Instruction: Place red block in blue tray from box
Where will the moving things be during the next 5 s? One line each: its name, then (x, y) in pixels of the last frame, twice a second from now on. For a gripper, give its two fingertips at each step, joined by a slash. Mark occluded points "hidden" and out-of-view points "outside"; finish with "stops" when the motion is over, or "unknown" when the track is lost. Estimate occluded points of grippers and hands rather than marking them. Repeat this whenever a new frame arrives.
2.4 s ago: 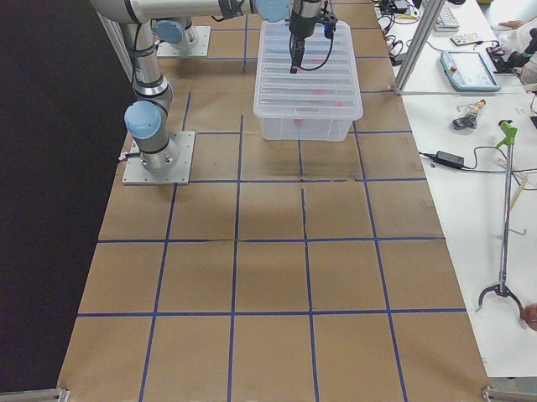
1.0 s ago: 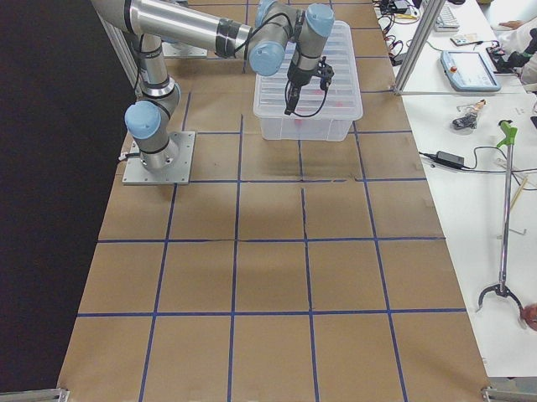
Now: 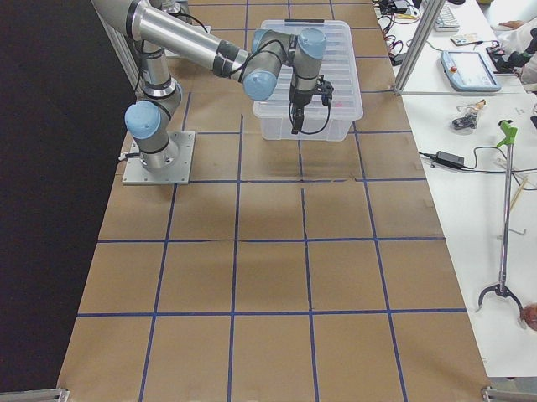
clear plastic box lid: (307, 67) (307, 75) (308, 83) (308, 91) (308, 101) (307, 112) stops
robot's left gripper: outside outside outside/(277, 1) (303, 6)/(285, 8) (312, 27)/(293, 29) (314, 50)/(295, 50) (309, 60)/(291, 60) (308, 66)/(291, 66) (305, 67)/(297, 67) (308, 50)/(301, 50) (305, 17)/(298, 18)
robot's right gripper: (294, 115)/(294, 133) (294, 119)/(295, 137) (294, 127)/(295, 146) (292, 142)/(293, 162) (289, 158)/(290, 178) (284, 171)/(284, 192) (281, 174)/(281, 196) (289, 163)/(287, 184) (299, 120)/(296, 139) (303, 69)/(296, 87) (299, 50)/(292, 66)

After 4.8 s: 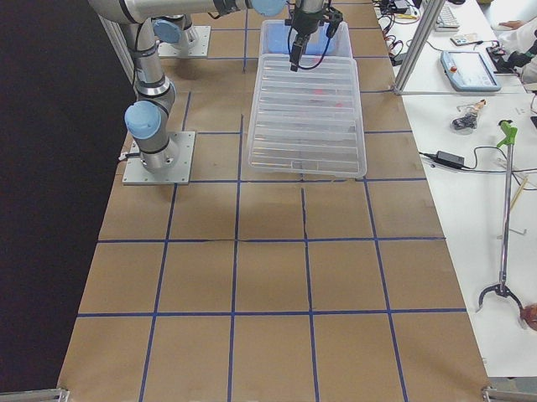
clear plastic box lid: (307, 113) (307, 113) (307, 113) (307, 113) (307, 113) (307, 113) (307, 113) (307, 112) (308, 108) (309, 104) (310, 101)
robot's left gripper: (307, 33)/(300, 34) (303, 6)/(296, 7) (302, 4)/(295, 4) (304, 19)/(298, 19) (304, 32)/(298, 32) (309, 30)/(295, 29) (306, 9)/(289, 8) outside outside outside outside
robot's right gripper: (301, 54)/(294, 71) (299, 50)/(292, 66) (300, 59)/(296, 75) (302, 97)/(301, 116) (303, 151)/(302, 173) (299, 185)/(296, 208) (298, 183)/(293, 206) (299, 177)/(294, 200) (298, 171)/(294, 193) (297, 164)/(293, 186) (296, 162)/(292, 183)

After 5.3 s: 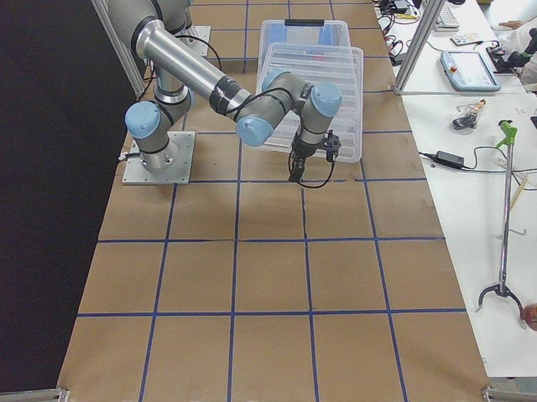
clear plastic box lid: (310, 99) (310, 96) (309, 92) (307, 87) (306, 83) (305, 78) (305, 71) (305, 66) stops
robot's right gripper: (294, 159)/(291, 180) (296, 158)/(297, 180) (302, 159)/(305, 180) (304, 150)/(308, 170) (306, 143)/(309, 162) (305, 136)/(305, 155) (305, 124)/(303, 143) (306, 119)/(303, 138) (310, 112)/(308, 130) (313, 85)/(311, 103) (308, 60)/(306, 76)

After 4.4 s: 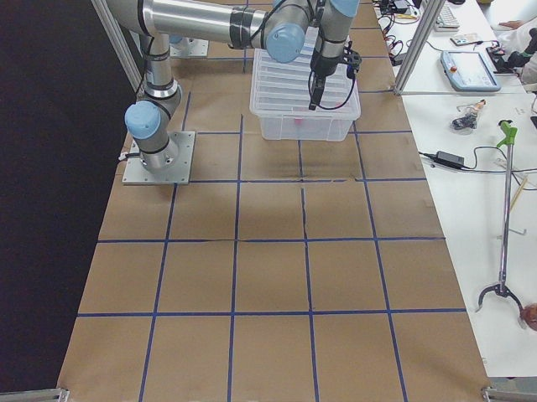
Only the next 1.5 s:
robot's right gripper: (314, 90)/(311, 108) (309, 62)/(307, 78) (304, 57)/(301, 73) (297, 57)/(294, 73)

